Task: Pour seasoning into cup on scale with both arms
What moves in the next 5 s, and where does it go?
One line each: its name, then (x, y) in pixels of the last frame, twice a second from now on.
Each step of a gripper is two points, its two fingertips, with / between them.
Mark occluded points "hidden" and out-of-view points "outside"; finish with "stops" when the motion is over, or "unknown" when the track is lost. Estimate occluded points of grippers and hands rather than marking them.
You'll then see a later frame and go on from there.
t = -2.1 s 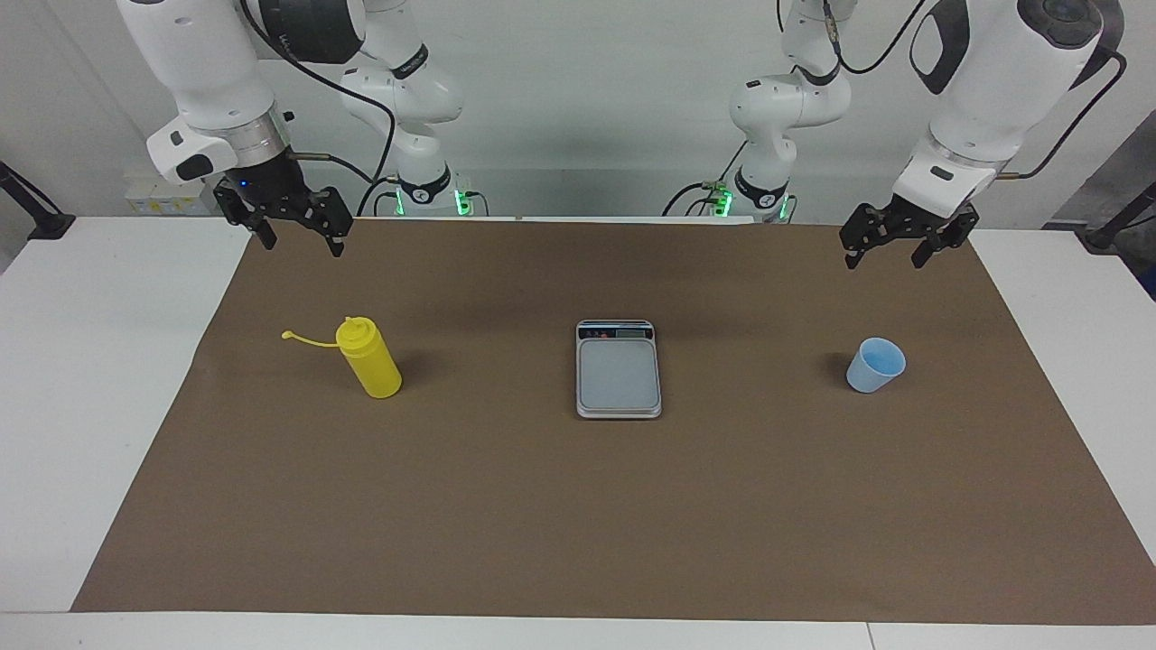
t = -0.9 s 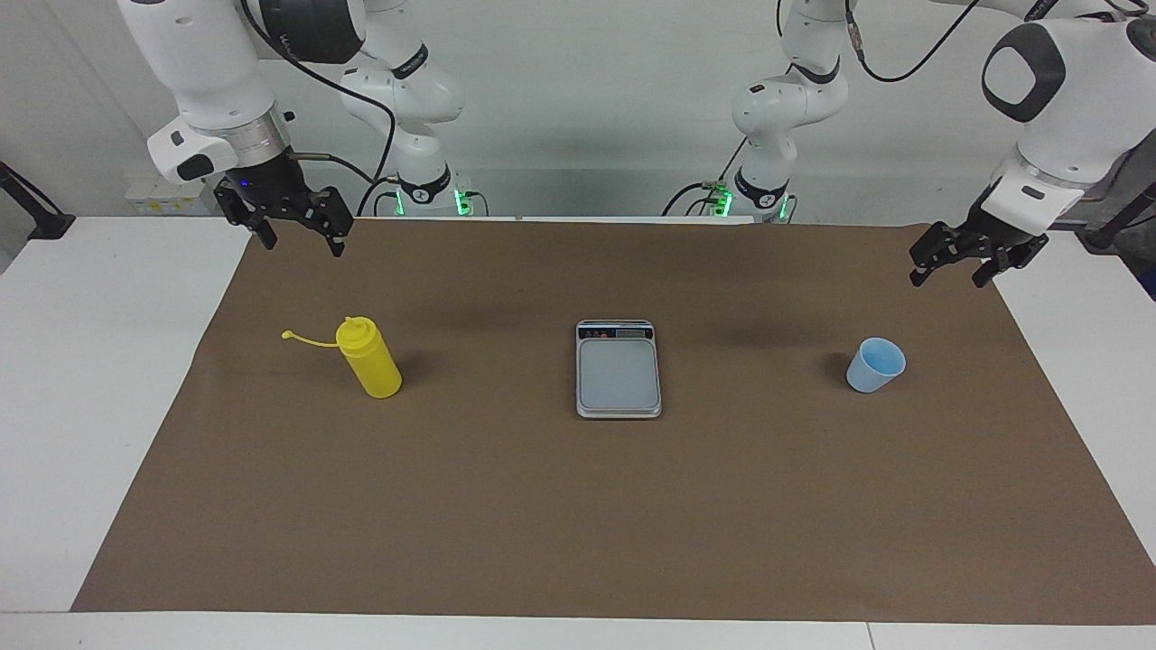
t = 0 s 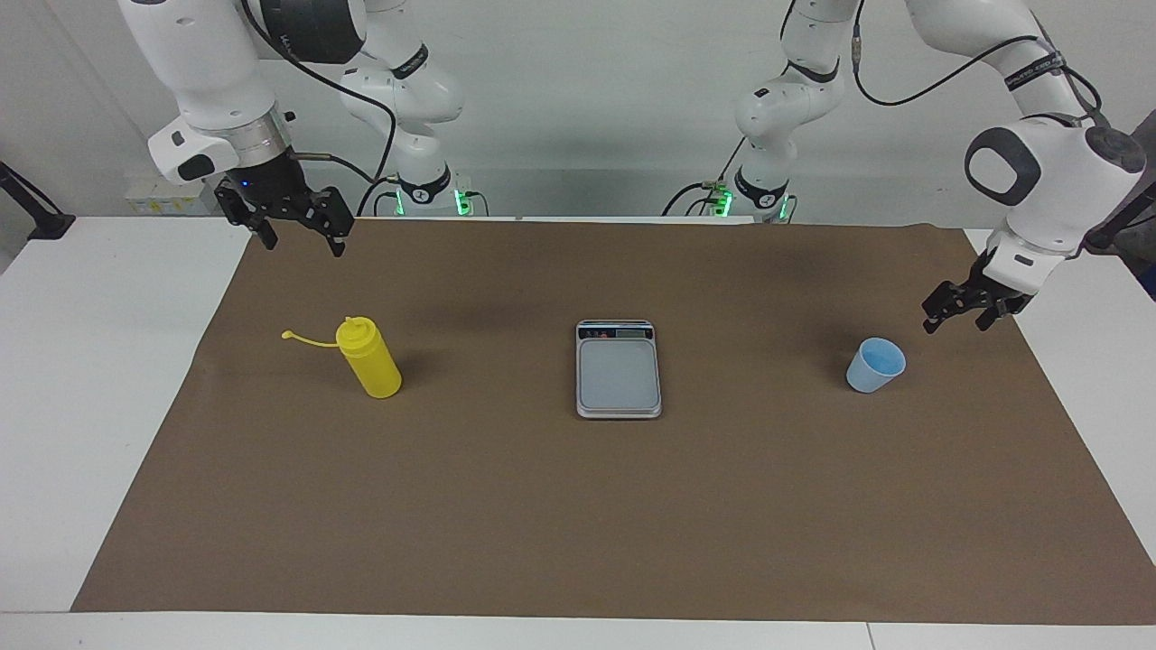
blue plastic cup: (876, 365) (876, 365) (876, 365) (876, 365) (876, 365) (870, 366) (859, 367) (836, 371) (787, 372) (727, 362) (667, 358)
robot's left gripper: (934, 328)/(984, 324) (919, 343)/(963, 335) (911, 357)/(952, 346) (898, 363)/(937, 350) (886, 362)/(924, 350) (888, 363)/(902, 358) (870, 365)/(871, 365) (854, 369)/(855, 369) (799, 370)/(800, 369) (743, 359)/(745, 358) (682, 352)/(683, 351)

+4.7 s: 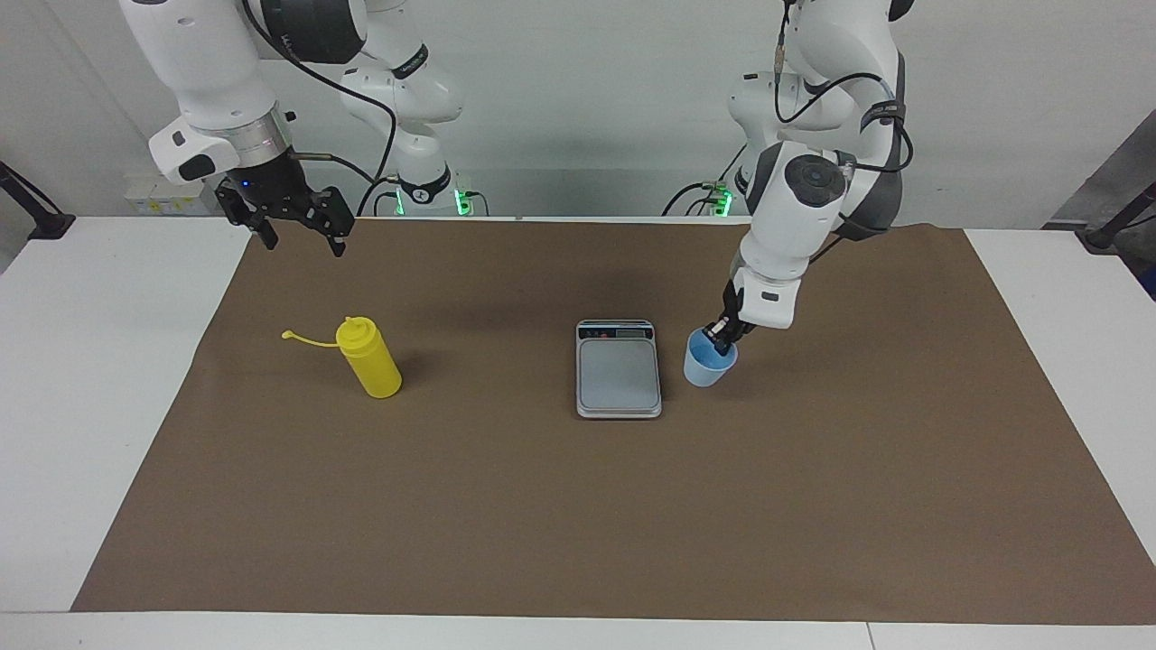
blue plastic cup: (708, 358) (649, 358) (633, 362) (625, 369) stops
robot's left gripper: (723, 353)/(724, 353) (662, 350)/(663, 350) (636, 352)/(637, 351) (643, 362)/(644, 361) (636, 370)/(639, 367) (632, 375)/(647, 364) (641, 372)/(657, 360) (669, 370)/(684, 356) (717, 360)/(732, 350) (777, 357)/(795, 349) (840, 359)/(860, 354)
robot's right gripper: (274, 244)/(337, 251) (274, 244)/(337, 251) (274, 244)/(337, 251) (274, 243)/(337, 250) (275, 243)/(338, 250) (274, 243)/(337, 250) (274, 243)/(337, 250) (274, 243)/(337, 251) (258, 274)/(321, 265) (254, 308)/(307, 279) (283, 344)/(323, 306)

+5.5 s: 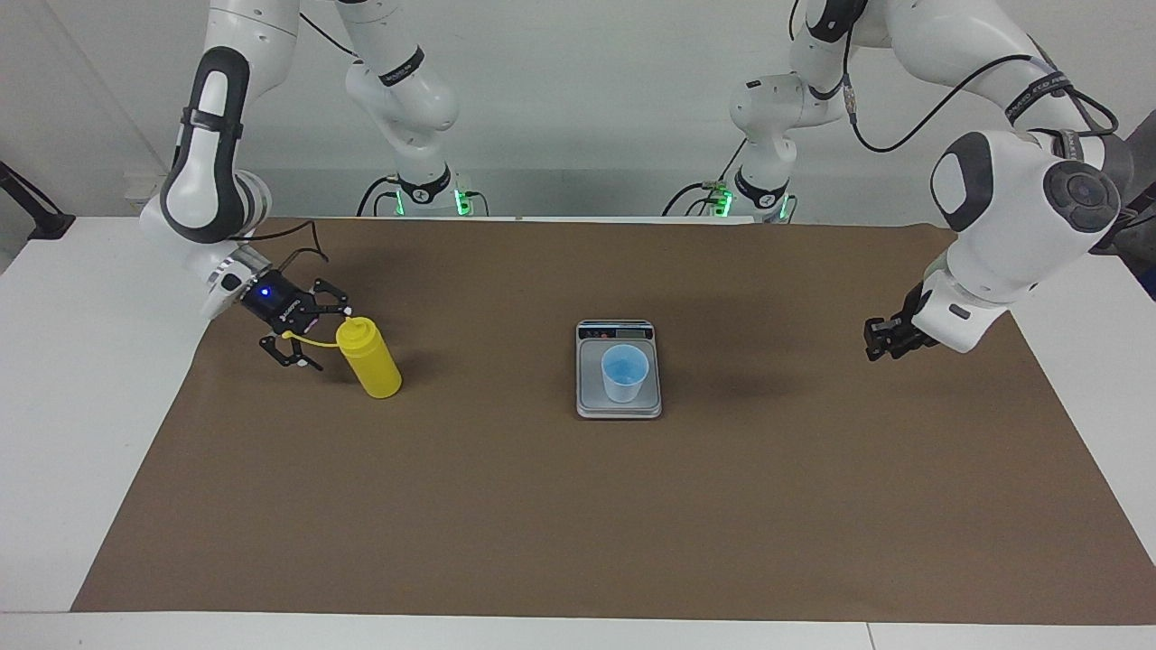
yellow squeeze bottle: (368, 358) (369, 358) (370, 360) (374, 366) (412, 371) (478, 366) (518, 363) (524, 363) (524, 368) (529, 373) (544, 367)
robot's left gripper: (873, 355)/(894, 353) (886, 345)/(910, 341) (878, 330)/(902, 327) (871, 322)/(898, 319) (881, 289)/(912, 285) (876, 277)/(915, 272) (879, 278)/(917, 274) (881, 278)/(919, 273) (879, 288)/(914, 283) (885, 281)/(935, 275) (890, 270)/(946, 263)
robot's right gripper: (323, 368)/(357, 328) (359, 388)/(391, 348) (367, 392)/(399, 352) (377, 394)/(397, 367) (419, 402)/(439, 377) (476, 394)/(493, 372) (513, 389)/(525, 369) (516, 388)/(522, 369) (510, 393)/(513, 376) (513, 396)/(516, 381) (529, 391)/(527, 380)

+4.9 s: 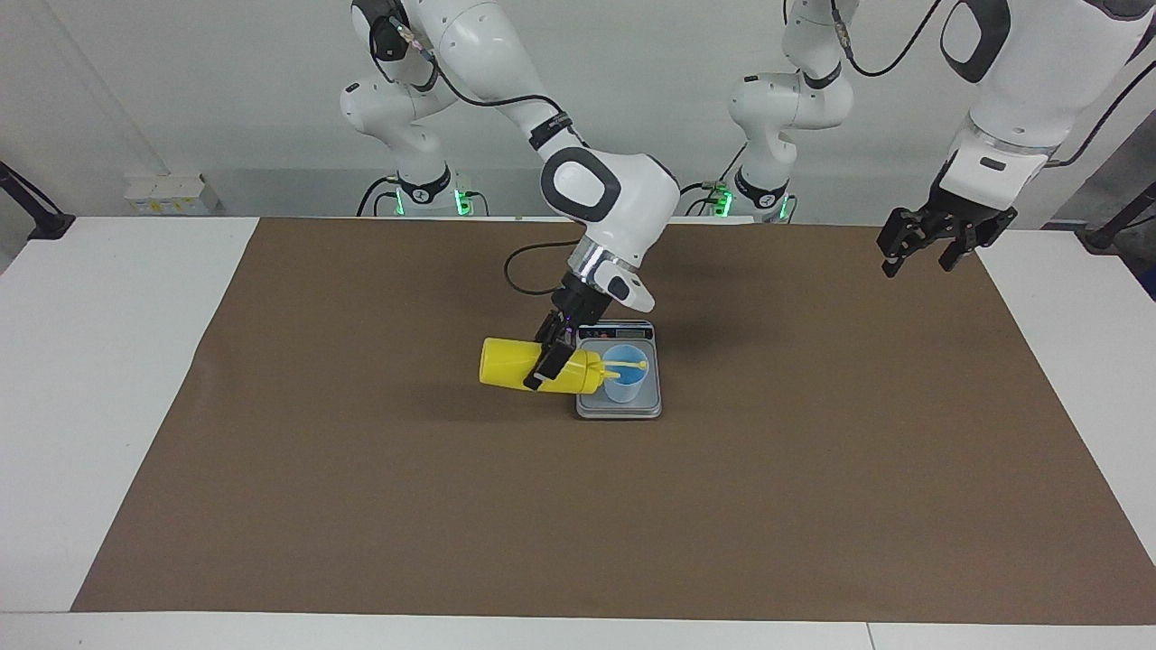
yellow squeeze bottle: (544, 367) (544, 368) (554, 360) (557, 356) (546, 348) (499, 339) (462, 325) (424, 332) (402, 340) (397, 357) (392, 366)
robot's right gripper: (527, 390)/(526, 378) (531, 393)/(524, 382) (545, 383)/(534, 374) (549, 379)/(538, 371) (544, 371)/(538, 362) (482, 361)/(488, 349) (450, 351)/(463, 334) (416, 359)/(431, 338) (406, 365)/(422, 344) (407, 383)/(423, 363) (396, 395)/(418, 368)

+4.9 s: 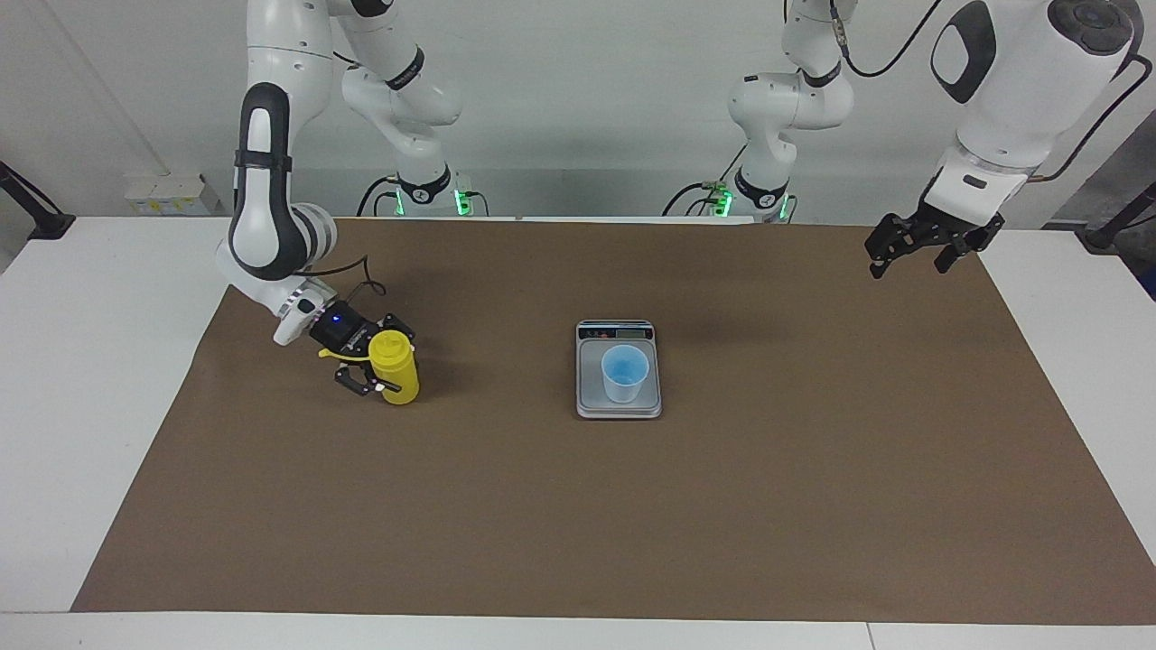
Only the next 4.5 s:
robot's right gripper: (403, 392)/(420, 371) (374, 396)/(409, 358) (345, 377)/(376, 340) (307, 350)/(340, 311) (281, 316)/(327, 281) (272, 304)/(334, 280) (286, 295)/(354, 286) (293, 254)/(359, 259) stops

